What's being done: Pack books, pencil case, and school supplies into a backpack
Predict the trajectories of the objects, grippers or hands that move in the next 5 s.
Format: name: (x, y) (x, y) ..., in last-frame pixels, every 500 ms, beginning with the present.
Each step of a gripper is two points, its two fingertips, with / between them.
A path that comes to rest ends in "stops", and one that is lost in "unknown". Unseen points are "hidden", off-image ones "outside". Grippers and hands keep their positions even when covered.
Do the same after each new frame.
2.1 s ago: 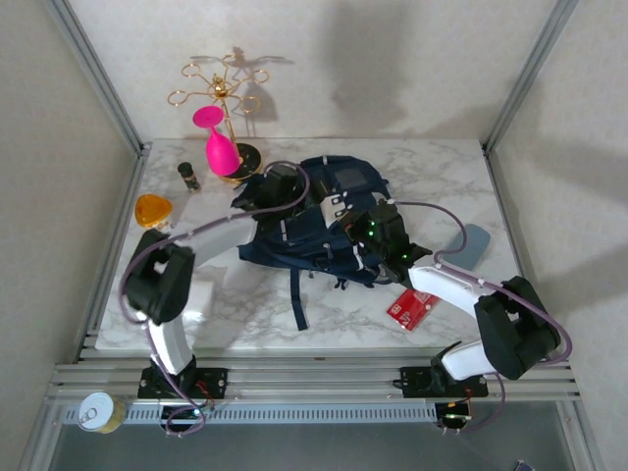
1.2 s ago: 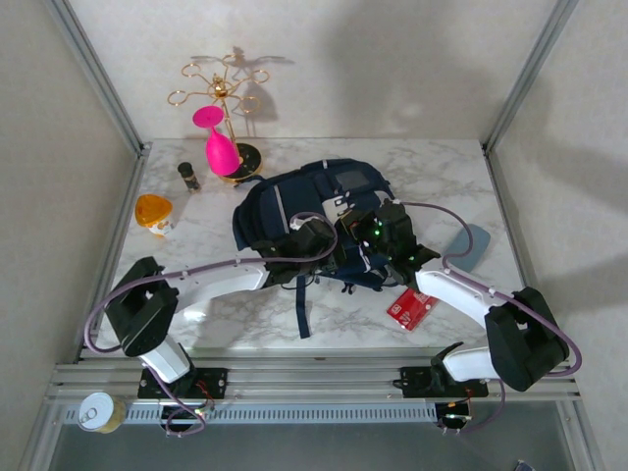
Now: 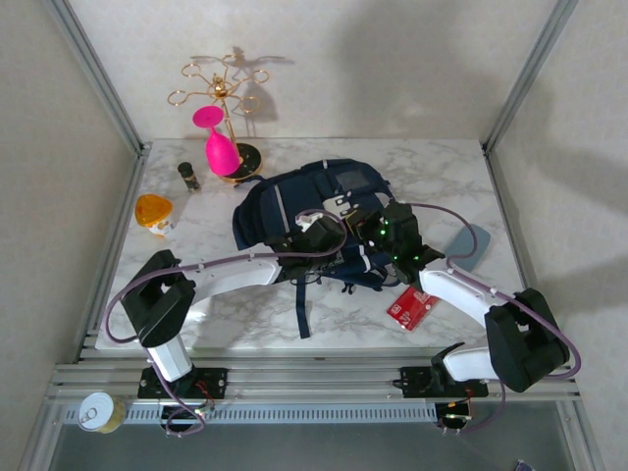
navy blue backpack: (316, 221) (316, 221) (316, 221) (328, 211) (326, 212) (322, 211) (318, 210) stops
left gripper: (341, 252)/(341, 259) (339, 254)/(339, 259) (337, 254)/(338, 259) (327, 253)/(328, 259) (331, 251)/(332, 257) (323, 251)/(324, 258) (316, 251)/(317, 259) (314, 251)/(315, 260) (315, 250)/(317, 262) (310, 250)/(313, 263) (283, 253)/(284, 261)
right gripper: (346, 219)/(356, 237) (351, 231)/(367, 257) (347, 234)/(359, 249) (366, 208)/(374, 221) (345, 228)/(362, 251) (335, 228)/(349, 248) (324, 228)/(337, 245) (320, 228)/(332, 246) (321, 229)/(334, 250) (319, 229)/(333, 251) (308, 228)/(325, 246)

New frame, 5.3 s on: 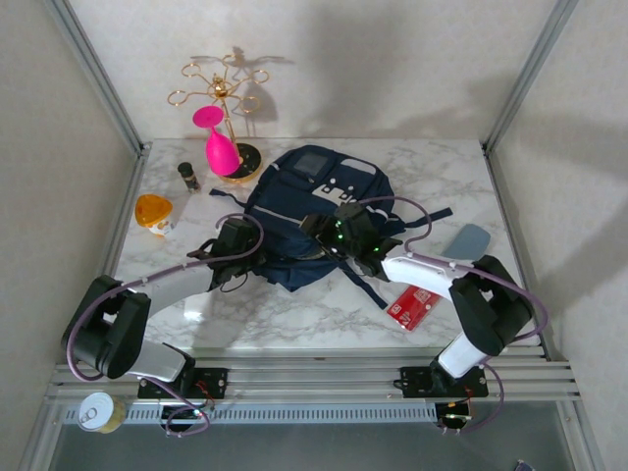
navy blue backpack: (317, 213) (317, 213) (318, 213) (318, 213) (319, 213) (320, 214) (321, 214) (322, 214) (323, 215) (325, 220) (328, 223)
left gripper: (266, 255)/(267, 260) (269, 253)/(270, 259) (301, 234)/(302, 249) (302, 245)/(302, 258) (289, 240)/(290, 250) (276, 235)/(279, 241) (275, 236)/(278, 242) (274, 237)/(277, 244) (271, 239)/(274, 244) (260, 239)/(262, 244) (262, 240)/(264, 245)
right gripper: (301, 227)/(320, 243) (300, 234)/(313, 250) (307, 222)/(321, 240) (310, 222)/(325, 240) (315, 219)/(329, 237) (320, 216)/(334, 234) (308, 220)/(319, 236) (295, 225)/(305, 238) (290, 228)/(298, 240) (312, 226)/(324, 238) (325, 220)/(339, 233)

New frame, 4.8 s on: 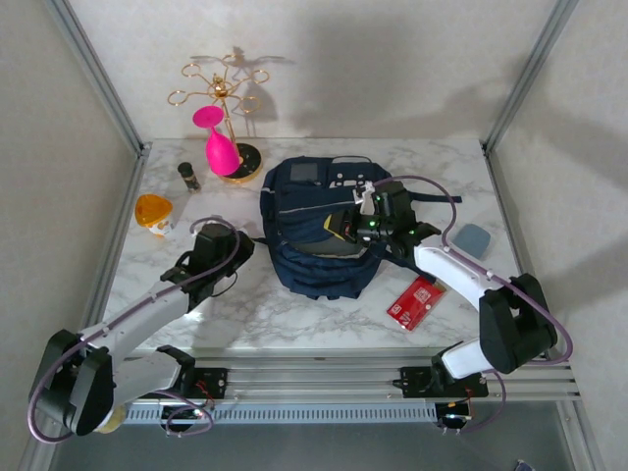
navy blue backpack: (327, 224) (329, 221) (331, 218) (335, 214) (337, 211) (337, 211) (337, 211) (329, 215) (321, 219) stops
left gripper: (253, 239)/(255, 244) (275, 241)/(276, 247) (297, 243)/(297, 250) (320, 242)/(320, 249) (325, 244)/(325, 253) (319, 245)/(317, 254) (319, 245)/(317, 254) (311, 248)/(310, 257) (302, 252)/(302, 261) (307, 249)/(308, 260) (316, 244)/(317, 257)
right gripper: (325, 225)/(339, 237) (326, 213)/(340, 226) (326, 201)/(341, 215) (328, 192)/(345, 207) (329, 201)/(344, 215) (331, 203)/(345, 216) (332, 202)/(345, 216) (330, 205)/(343, 217) (327, 209)/(340, 219) (366, 215)/(379, 226) (415, 220)/(429, 234)

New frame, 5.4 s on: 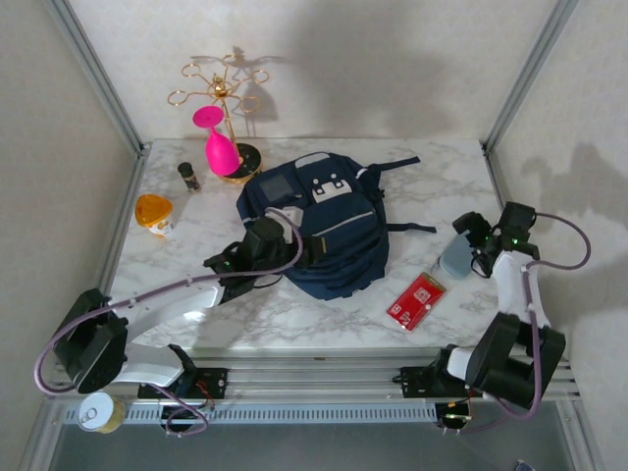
navy blue backpack: (319, 221) (319, 221) (319, 221) (319, 221) (319, 221) (321, 219) (324, 217) (327, 215) (332, 215) (335, 215) (338, 216)
light blue pencil case: (464, 251) (454, 239) (445, 226) (444, 215) (444, 209) (432, 212) (414, 220) (400, 226) hidden hidden hidden
left gripper: (323, 239)/(325, 254) (346, 242)/(347, 255) (369, 244)/(369, 257) (376, 241)/(373, 255) (362, 254)/(355, 266) (354, 251)/(347, 260) (356, 230)/(351, 238) (357, 212)/(353, 217) (354, 200)/(350, 205) (357, 191)/(355, 200) (372, 187)/(374, 203)
right gripper: (454, 225)/(469, 241) (448, 224)/(462, 240) (442, 224)/(455, 239) (445, 216)/(456, 230) (445, 211)/(456, 226) (434, 215)/(445, 229) (418, 221)/(429, 235) (399, 223)/(409, 237) (367, 211)/(374, 224) (358, 206)/(365, 219) (385, 212)/(394, 226)

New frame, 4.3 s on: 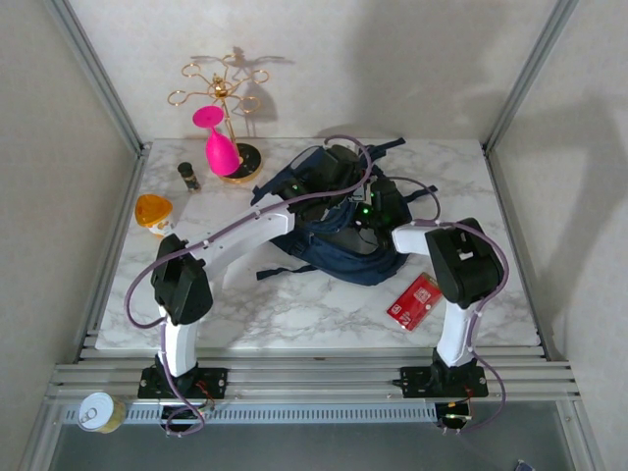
navy blue backpack: (335, 215) (337, 216) (338, 216) (339, 212) (339, 211) (339, 211) (342, 204) stops
left gripper: (351, 192)/(347, 198) (366, 189)/(366, 202) (318, 185)/(323, 199) (310, 203)/(314, 212) (306, 209)/(310, 216) (304, 210)/(307, 217) (307, 216)/(310, 223) (308, 219)/(312, 226) stops
right gripper: (347, 204)/(353, 217) (374, 210)/(383, 223) (346, 233)/(355, 247) (341, 229)/(345, 243) (318, 239)/(320, 253) (300, 247)/(302, 260) (309, 241)/(313, 251) (317, 238)/(321, 247) (323, 238)/(327, 249) (325, 242)/(329, 253) (324, 243)/(328, 254)

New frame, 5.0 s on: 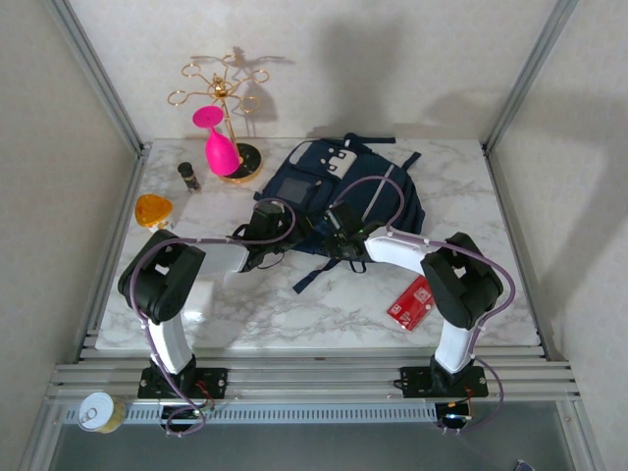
navy blue backpack: (343, 200) (343, 200) (344, 197) (336, 200) (328, 202) (320, 204) (317, 206) (317, 206) (304, 213) (300, 218) (300, 218)
left gripper: (308, 221)/(312, 228) (309, 220)/(313, 227) (311, 215)/(314, 222) (302, 215)/(306, 222) (293, 215)/(298, 222) (285, 215)/(289, 222) (307, 227)/(315, 236) (315, 237)/(321, 245) (278, 229)/(285, 236) (277, 233)/(286, 243) (292, 249)/(298, 255)
right gripper: (324, 243)/(328, 254) (328, 242)/(332, 255) (331, 239)/(334, 254) (334, 245)/(338, 262) (337, 251)/(342, 270) (341, 256)/(346, 278) (329, 256)/(336, 279) (326, 256)/(334, 279) (337, 251)/(345, 280) (313, 254)/(325, 282) (315, 260)/(327, 288)

